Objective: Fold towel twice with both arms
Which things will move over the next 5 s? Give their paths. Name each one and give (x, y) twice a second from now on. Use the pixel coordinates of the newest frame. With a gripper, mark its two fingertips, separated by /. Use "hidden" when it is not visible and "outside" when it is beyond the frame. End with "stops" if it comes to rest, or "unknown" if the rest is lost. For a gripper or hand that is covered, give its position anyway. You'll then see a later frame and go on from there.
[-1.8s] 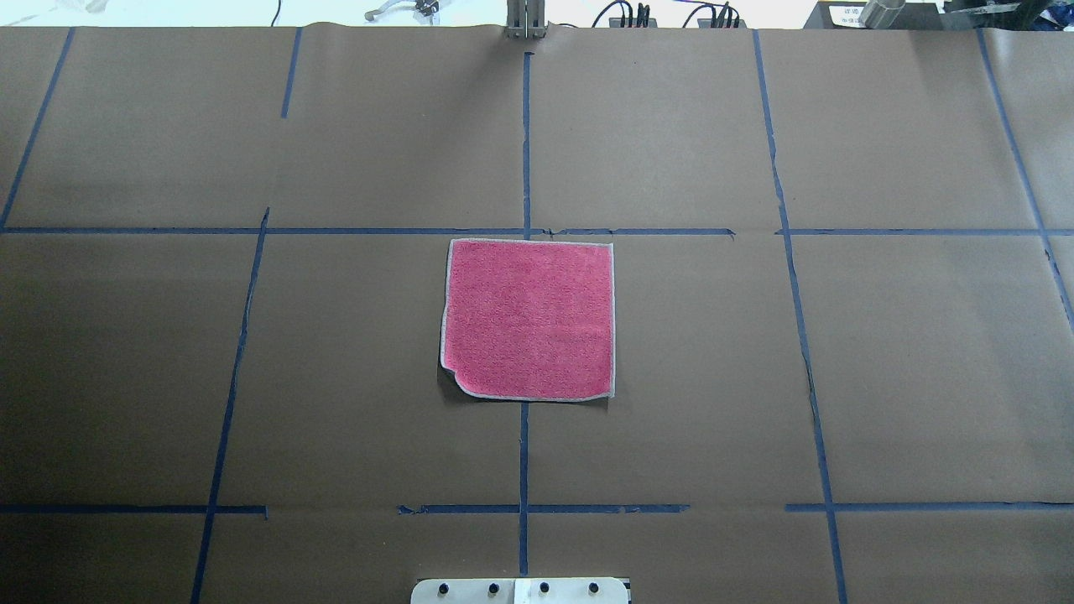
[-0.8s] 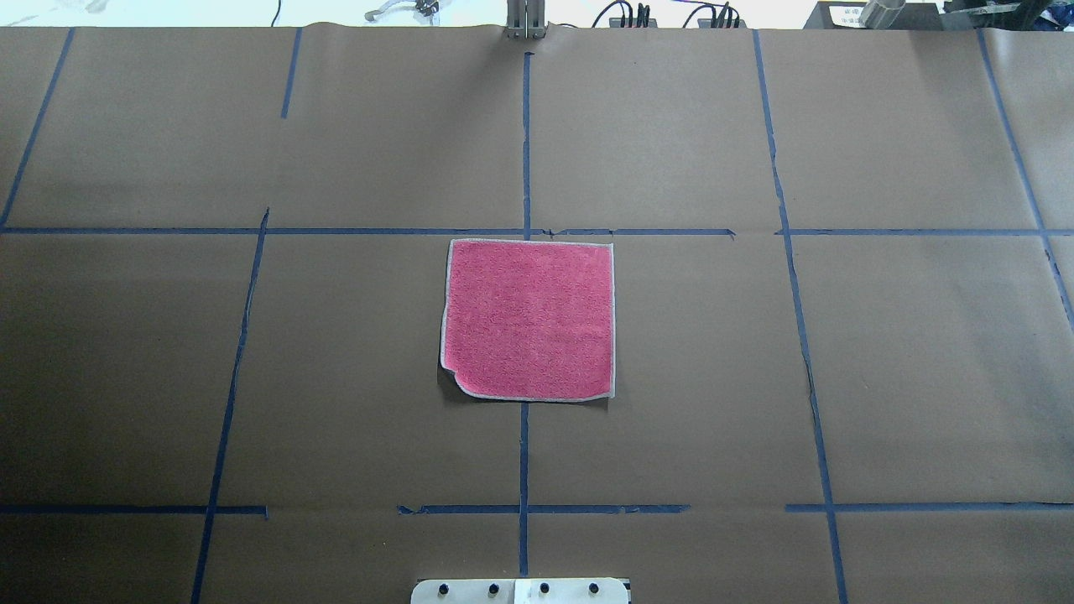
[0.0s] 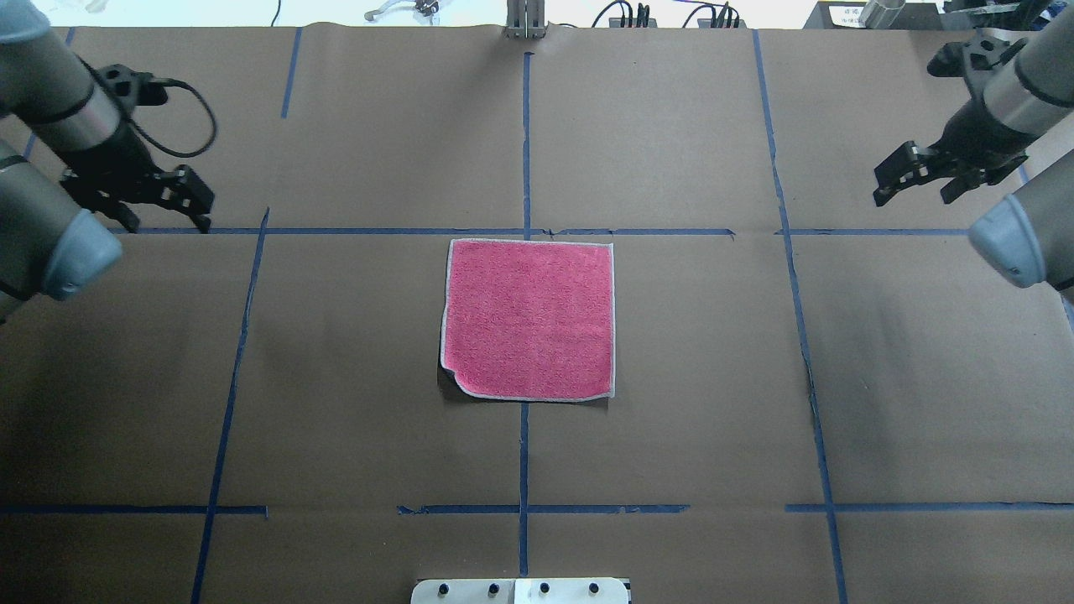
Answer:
robot's left gripper: (134, 228)/(200, 229) (275, 267)/(340, 252) (375, 321)/(435, 290) (432, 379)/(484, 338) (440, 400)/(490, 357) (424, 400)/(475, 360) (423, 401)/(474, 363) (419, 401)/(472, 366) (433, 396)/(464, 375) (437, 392)/(463, 376) (444, 388)/(458, 379)
robot's right gripper: (878, 203)/(940, 200) (770, 243)/(836, 250) (663, 302)/(728, 320) (618, 348)/(683, 373) (607, 349)/(669, 375) (599, 347)/(658, 373) (590, 354)/(648, 382) stops

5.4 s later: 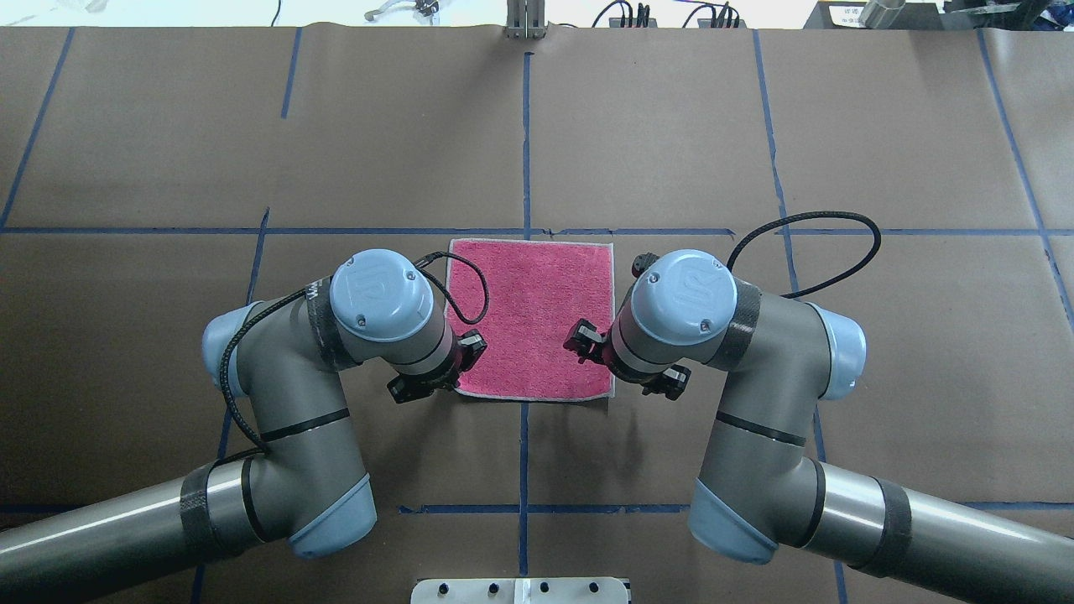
robot's right gripper: (585, 359)/(644, 387) (588, 368)/(646, 395) (583, 383)/(639, 411) (575, 384)/(629, 411) (579, 379)/(632, 407) (584, 377)/(634, 403) (586, 385)/(634, 409) (590, 389)/(628, 408) (594, 392)/(619, 405) (599, 393)/(612, 399) (604, 391)/(608, 392)

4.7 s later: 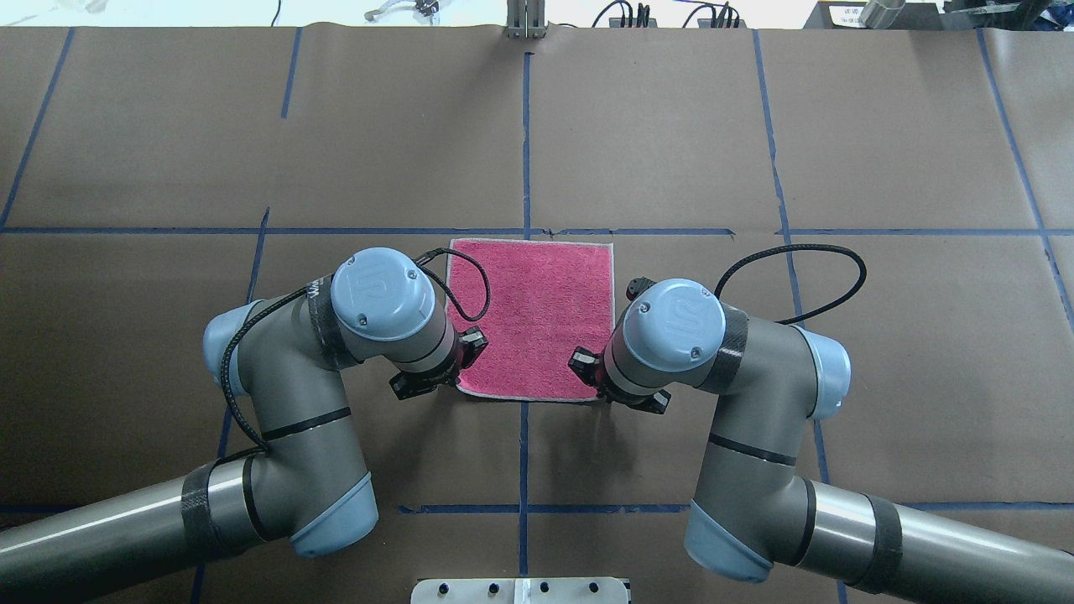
robot's left gripper: (452, 379)/(453, 379) (452, 378)/(453, 378) (453, 378)/(453, 378) (454, 374)/(454, 373) (460, 350)/(461, 350) (461, 337)/(461, 337) (458, 345)/(458, 344) (457, 347)/(457, 347) (454, 350)/(455, 350) stops
robot's right gripper: (601, 392)/(610, 396) (606, 391)/(606, 391) (607, 391)/(607, 391) (607, 381)/(607, 381) (603, 359)/(604, 359) (605, 348)/(605, 348) (609, 359)/(609, 359) (611, 364)/(611, 364) (610, 372)/(610, 372) (612, 381)/(613, 381) (611, 372)/(611, 373)

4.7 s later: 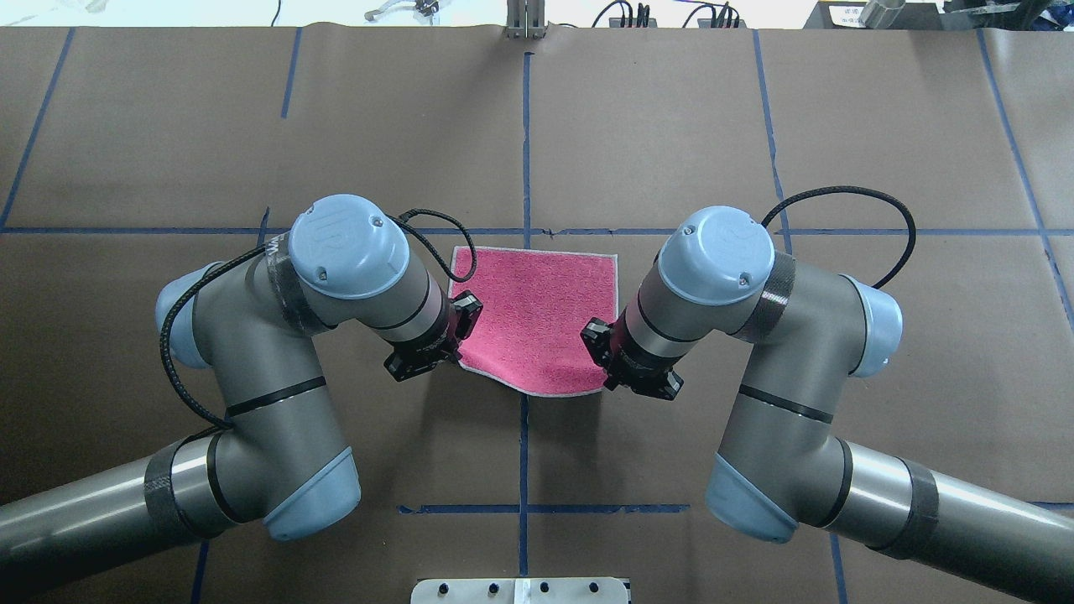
pink and grey towel: (534, 319) (534, 312) (535, 305) (534, 299) (534, 292) stops
robot's left gripper: (454, 355)/(454, 355) (460, 356)/(460, 355) (462, 337)/(463, 337) (458, 315)/(459, 314) (455, 301)/(455, 301) (459, 299)/(459, 298) (467, 292)/(468, 292) (468, 273)/(469, 273) (466, 263)/(466, 262) stops
robot's right gripper: (611, 382)/(611, 382) (613, 361)/(613, 361) (614, 347)/(614, 347) (611, 339)/(611, 339) (623, 327)/(623, 327) (618, 324)/(618, 324) (604, 314)/(604, 314) (606, 299)/(606, 299) (611, 293)/(612, 293) stops

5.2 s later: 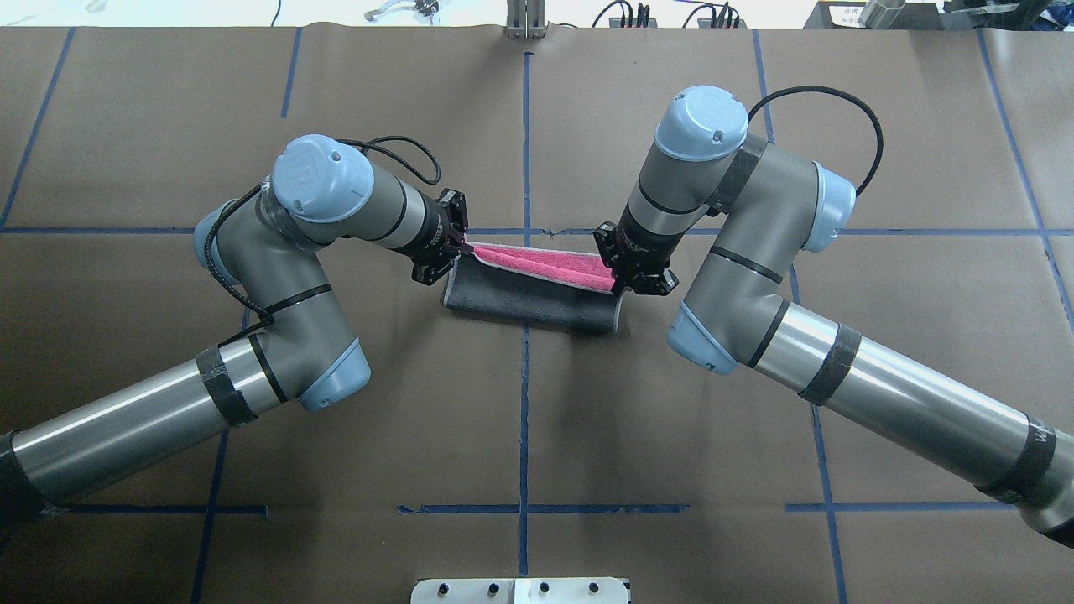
robot's left gripper: (467, 253)/(467, 252) (462, 257)/(469, 238) (445, 256)/(466, 200) (419, 249)/(454, 199) (403, 263)/(451, 228) (417, 294)/(469, 271) (433, 298)/(482, 277) (435, 303)/(478, 285) (438, 305)/(477, 289) (446, 303)/(473, 292) (456, 300)/(465, 296)
robot's right gripper: (618, 291)/(618, 292) (608, 284)/(622, 296) (607, 227)/(650, 265) (662, 168)/(709, 208) (732, 175)/(788, 204) (755, 190)/(813, 215) (756, 193)/(814, 218) (774, 201)/(833, 222) (812, 205)/(872, 223) (816, 202)/(877, 219) (818, 199)/(878, 217)

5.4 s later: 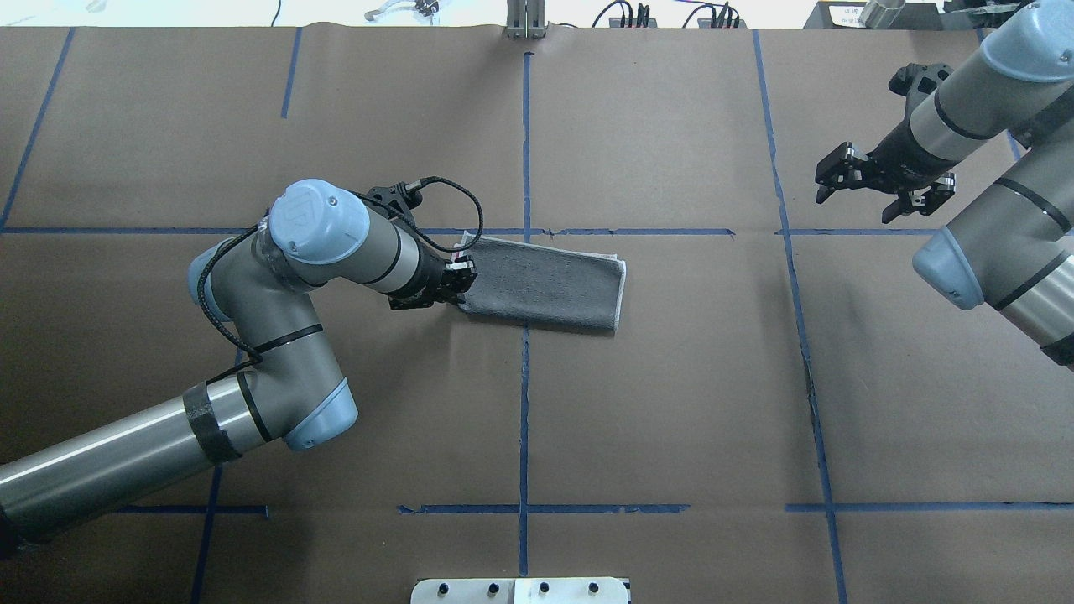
pink and grey towel: (539, 282) (546, 286) (560, 289) (572, 290) stops
robot's left gripper: (460, 298)/(461, 298) (474, 281)/(475, 281) (511, 263)/(513, 263) (566, 282)/(567, 282) (584, 294)/(585, 294) (605, 297)/(605, 297) (608, 304)/(612, 307) (598, 275)/(642, 303) (518, 211)/(577, 241) (368, 155)/(430, 174) (156, 95)/(216, 104)
robot's right gripper: (820, 199)/(880, 217) (823, 197)/(883, 216) (827, 194)/(888, 212) (844, 189)/(905, 208) (862, 189)/(924, 208) (865, 181)/(926, 200) (868, 178)/(929, 198) (862, 177)/(923, 196) (852, 165)/(913, 183) (929, 137)/(994, 145) (1050, 115)/outside

